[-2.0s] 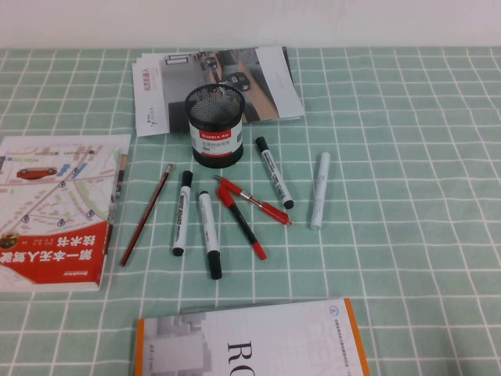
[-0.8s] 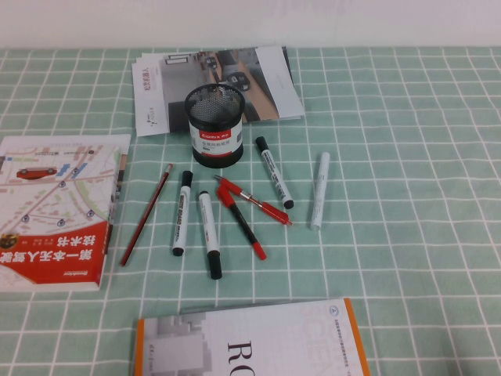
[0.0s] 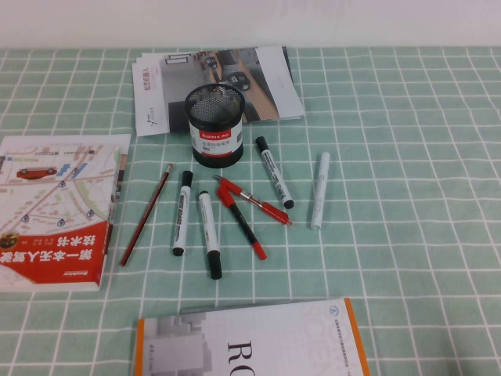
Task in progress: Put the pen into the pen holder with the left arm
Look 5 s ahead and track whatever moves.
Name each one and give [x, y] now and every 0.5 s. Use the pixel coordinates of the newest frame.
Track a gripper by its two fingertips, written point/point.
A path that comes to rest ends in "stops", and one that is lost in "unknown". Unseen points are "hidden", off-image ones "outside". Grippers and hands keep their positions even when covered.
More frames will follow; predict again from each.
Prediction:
red and black pencil: [146, 215] [146, 215] [146, 215] [146, 215] [146, 215] [146, 215] [146, 215] [146, 215] [140, 193] [139, 90] [130, 56]
robot's left gripper: outside [9, 279]/[9, 279] [83, 187]/[83, 187] [164, 177]/[164, 177] [149, 196]/[166, 201] [146, 212]/[163, 217] [145, 215]/[162, 220] [152, 219]/[154, 219] [149, 197]/[151, 198] [145, 89]/[147, 90] [128, 66]/[131, 66]

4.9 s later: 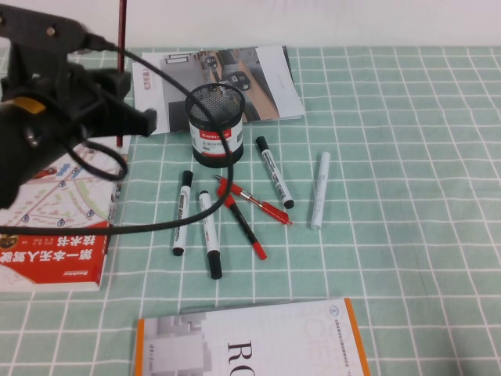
red and black pencil: [121, 60] [165, 44] [182, 43] [195, 57] [205, 80] [211, 93] stops
robot's left gripper: [126, 78]/[128, 78] [167, 60]/[169, 61] [197, 39]/[199, 40] [194, 66]/[195, 66] [186, 77]/[202, 78] [159, 68]/[163, 68] [63, 153]/[63, 153] [14, 267]/[15, 267] outside outside outside

